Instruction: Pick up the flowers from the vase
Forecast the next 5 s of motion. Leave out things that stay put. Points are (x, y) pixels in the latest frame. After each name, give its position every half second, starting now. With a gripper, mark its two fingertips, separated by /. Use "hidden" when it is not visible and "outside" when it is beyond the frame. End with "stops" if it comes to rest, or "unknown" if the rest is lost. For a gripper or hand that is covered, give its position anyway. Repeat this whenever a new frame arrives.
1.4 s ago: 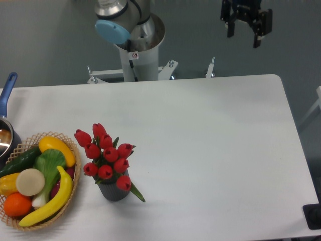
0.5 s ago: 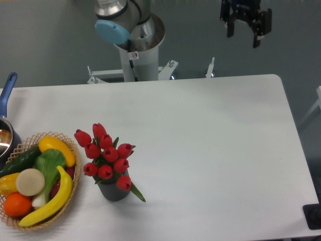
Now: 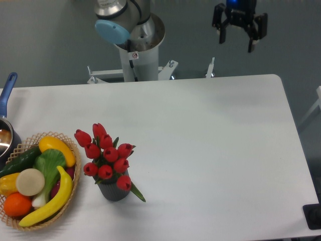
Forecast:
gripper: (250, 50)/(223, 42) (234, 66)/(204, 58) (218, 87)/(188, 79) (200, 105)/(171, 92) (181, 127)/(155, 111) (163, 146)/(139, 126) (140, 155)/(118, 133) (138, 160)/(116, 137) (135, 167)/(114, 143) (128, 172)/(109, 148) (121, 173)/(102, 148)

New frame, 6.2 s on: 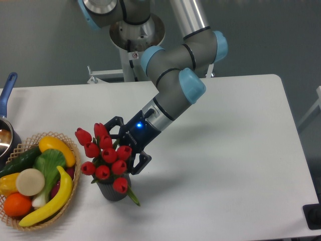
red tulip bouquet: (106, 161) (105, 160) (103, 159) (102, 158) (103, 153) (103, 144) (103, 134) (102, 124) (103, 113) (116, 101) (143, 99)
gripper: (117, 175)/(99, 150) (116, 178)/(98, 152) (110, 175)/(99, 157) (109, 171)/(101, 160) (108, 168)/(99, 157) (110, 160)/(100, 149) (108, 154)/(97, 141) (107, 150)/(95, 138) (105, 137)/(92, 125) (116, 128)/(101, 116) (149, 128)/(133, 117)

